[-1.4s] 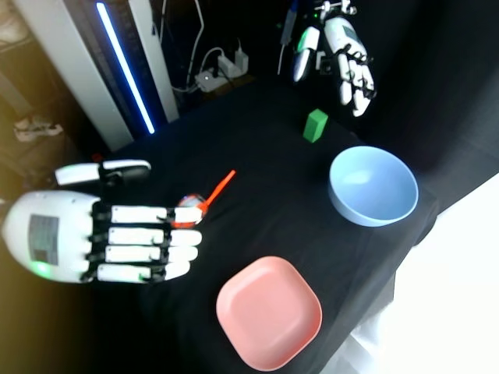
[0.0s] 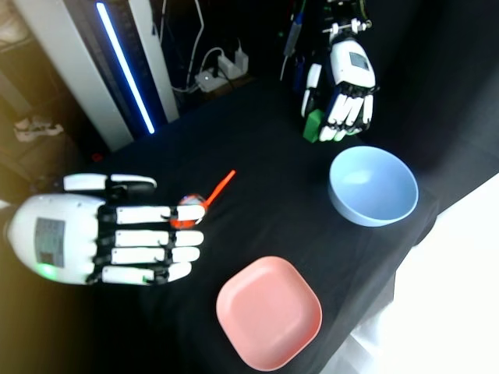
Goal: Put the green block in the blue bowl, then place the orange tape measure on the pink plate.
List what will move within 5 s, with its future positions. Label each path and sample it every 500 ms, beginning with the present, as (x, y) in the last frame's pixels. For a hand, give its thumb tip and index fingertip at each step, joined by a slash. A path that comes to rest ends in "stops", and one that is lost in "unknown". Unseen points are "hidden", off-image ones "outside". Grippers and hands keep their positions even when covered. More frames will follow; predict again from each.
green block: (315, 125) (333, 145) (352, 164) (361, 177) (363, 184) (365, 192) stops
orange tape measure: (192, 210) (192, 210) (192, 210) (192, 210) (192, 210) (192, 210) (192, 208) (191, 206) (204, 218) (235, 250) (267, 282)
left robot hand: (154, 185)/(203, 211) (155, 185)/(204, 212) (156, 185)/(205, 212) (157, 181)/(208, 206) (159, 175)/(213, 195) (160, 168)/(218, 185) (167, 182)/(216, 194) (174, 196)/(215, 203) (189, 212)/(232, 221) (216, 229)/(277, 254) (243, 246)/(323, 288)
right robot hand: (304, 115)/(323, 139) (323, 133)/(341, 158) (341, 152)/(359, 178) (336, 146)/(357, 172) (315, 125)/(342, 150) (295, 104)/(327, 129) (292, 101)/(325, 127) (289, 97)/(322, 125) stops

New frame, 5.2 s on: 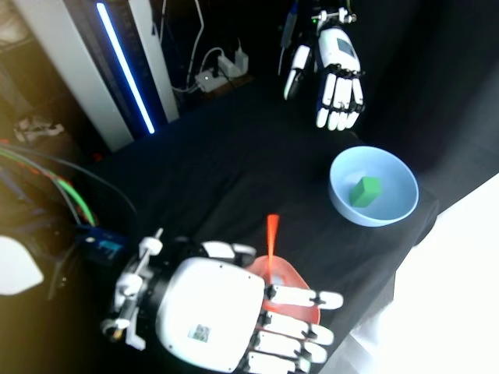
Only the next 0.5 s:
left robot hand: (253, 253)/(341, 301) (200, 161)/(279, 192)
right robot hand: (286, 97)/(320, 125) (299, 78)/(356, 83)

